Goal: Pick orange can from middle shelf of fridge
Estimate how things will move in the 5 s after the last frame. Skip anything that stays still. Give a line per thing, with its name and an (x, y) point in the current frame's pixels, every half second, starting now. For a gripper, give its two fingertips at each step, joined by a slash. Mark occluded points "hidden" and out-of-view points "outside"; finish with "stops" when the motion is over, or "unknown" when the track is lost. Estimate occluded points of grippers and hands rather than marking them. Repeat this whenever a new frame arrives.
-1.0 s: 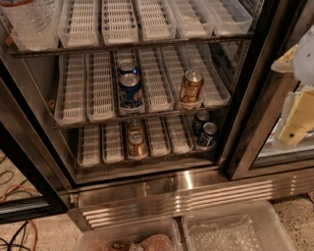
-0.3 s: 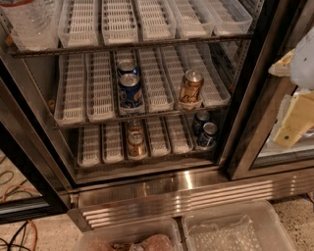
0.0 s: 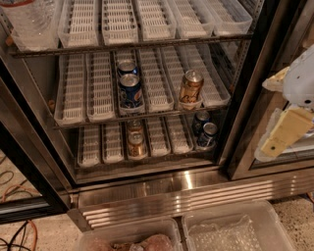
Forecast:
robot gripper with yellow fingers: (260, 157)/(263, 85) (250, 152)/(258, 81) (242, 152)/(256, 85) (231, 151)/(250, 90) (219, 151)/(244, 95) (213, 145)/(240, 91) (199, 135)/(231, 88) (192, 128)/(227, 85) (190, 126)/(226, 84) (182, 126)/(216, 88) (175, 125)/(209, 89)

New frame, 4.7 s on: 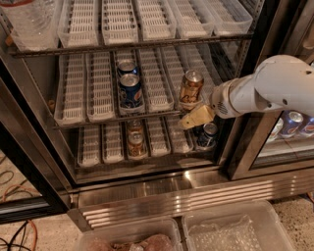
orange can: (191, 88) (191, 88) (191, 88) (191, 88) (191, 88) (191, 88) (191, 88) (189, 87) (187, 84) (182, 79) (182, 83)
robot gripper with yellow fingers: (180, 125)/(213, 89) (172, 125)/(206, 89) (165, 121)/(203, 86) (162, 113)/(206, 82) (166, 105)/(214, 81) (169, 100)/(214, 81) (170, 96)/(206, 82) (173, 93)/(201, 82) (173, 89)/(198, 78) (169, 87)/(193, 74) (169, 95)/(192, 76)

